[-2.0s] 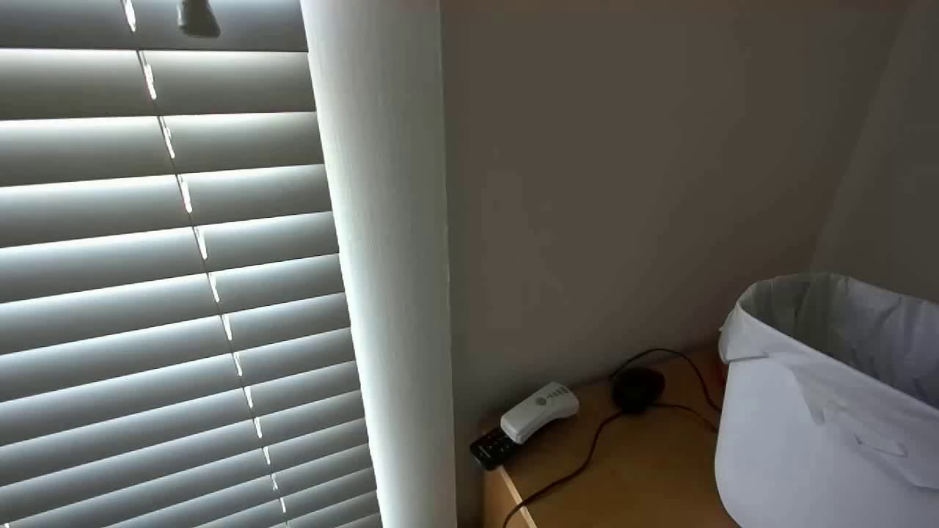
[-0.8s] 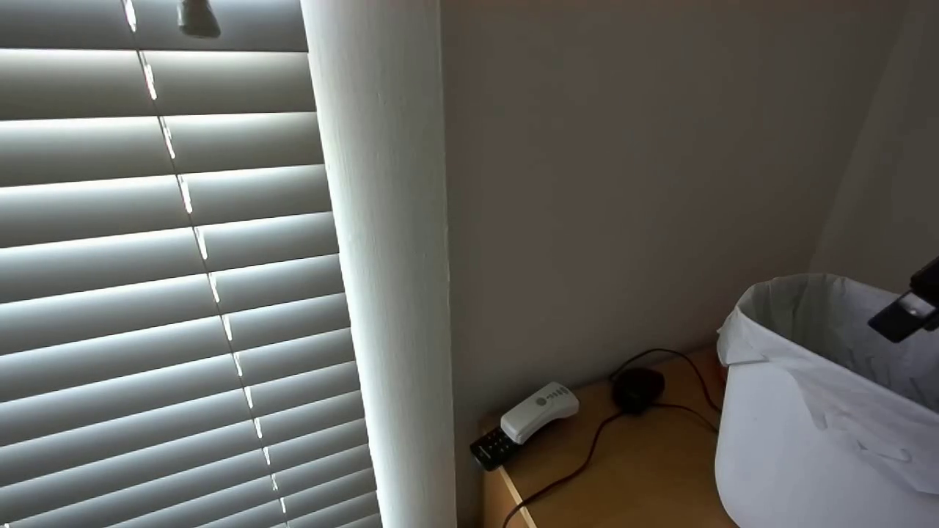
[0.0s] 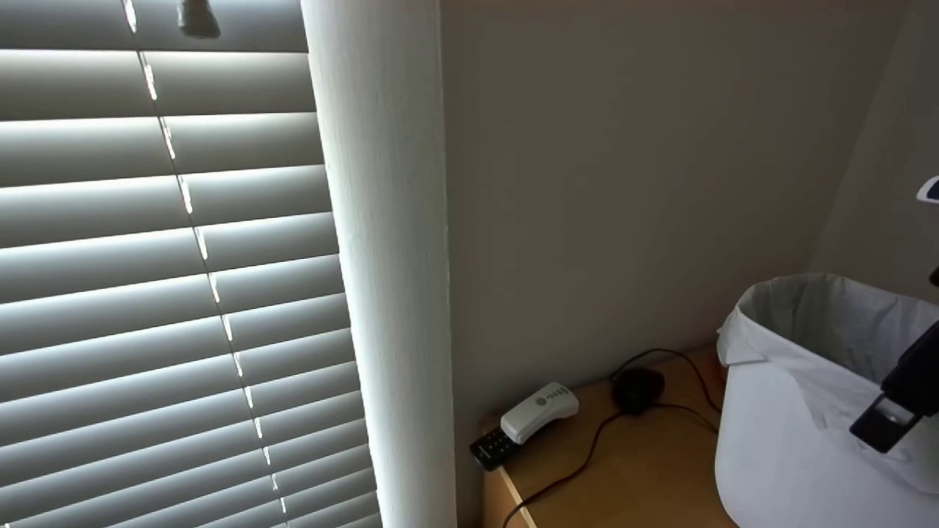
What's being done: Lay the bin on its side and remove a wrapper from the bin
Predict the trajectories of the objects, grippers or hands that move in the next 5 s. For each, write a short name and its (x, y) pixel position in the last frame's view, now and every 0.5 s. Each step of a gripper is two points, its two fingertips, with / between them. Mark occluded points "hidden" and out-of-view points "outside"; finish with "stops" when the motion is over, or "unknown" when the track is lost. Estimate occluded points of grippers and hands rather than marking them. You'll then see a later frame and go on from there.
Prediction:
white bin with plastic liner: (839, 411) (842, 411) (843, 411) (847, 412) (851, 414) (854, 414) (854, 415) (843, 423) (817, 452) (802, 473) (803, 475)
black robot gripper: (867, 441)/(889, 393) (884, 446)/(900, 414) (913, 424)/(925, 409) (930, 405)/(937, 397) outside outside outside outside outside outside outside

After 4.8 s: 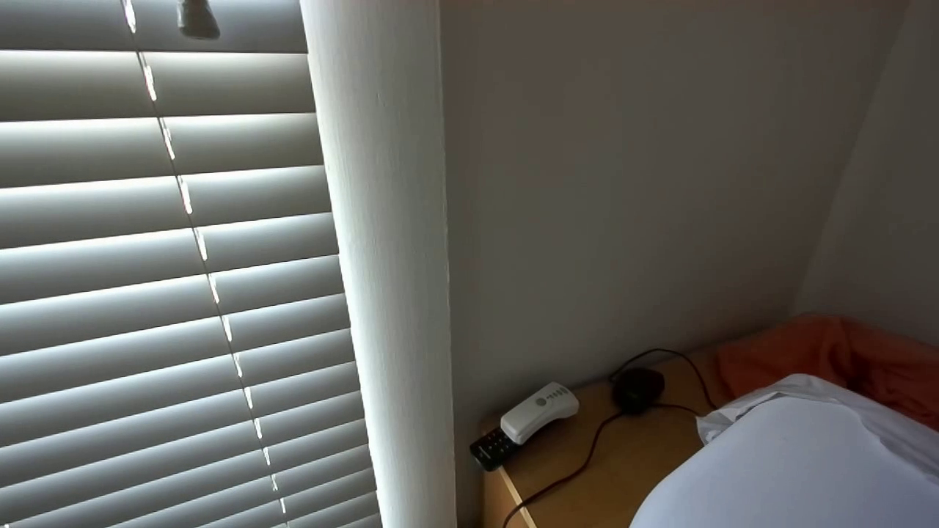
black robot gripper: outside outside outside outside outside outside (876, 437)/(914, 482) (842, 455)/(881, 499) (814, 470)/(853, 511) (796, 477)/(834, 517) (791, 480)/(827, 519)

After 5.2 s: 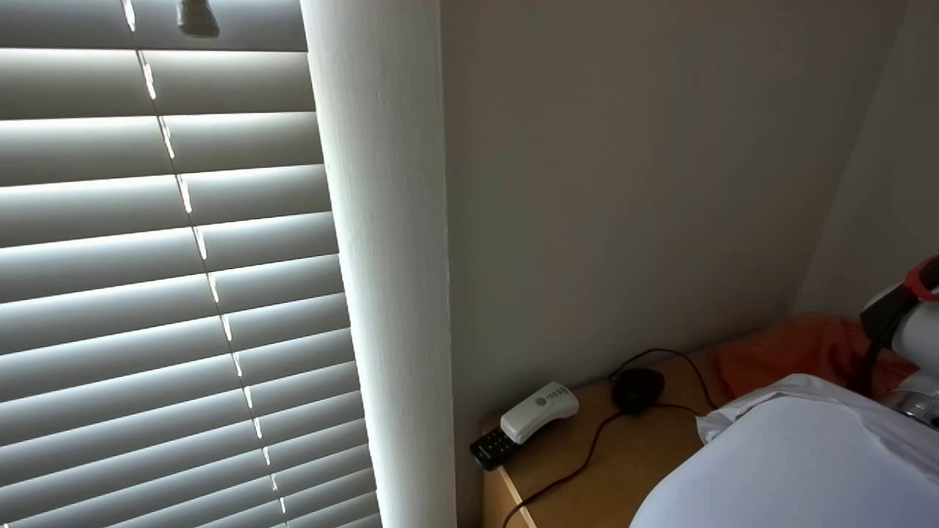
black robot gripper: (791, 481)/(826, 519) (797, 490)/(816, 511) (803, 496)/(810, 503) (811, 482)/(818, 489) (839, 457)/(848, 465) (868, 443)/(877, 452) (872, 435)/(883, 446) (878, 418)/(897, 435) (885, 401)/(911, 424) (873, 377)/(918, 412) (908, 353)/(937, 384)

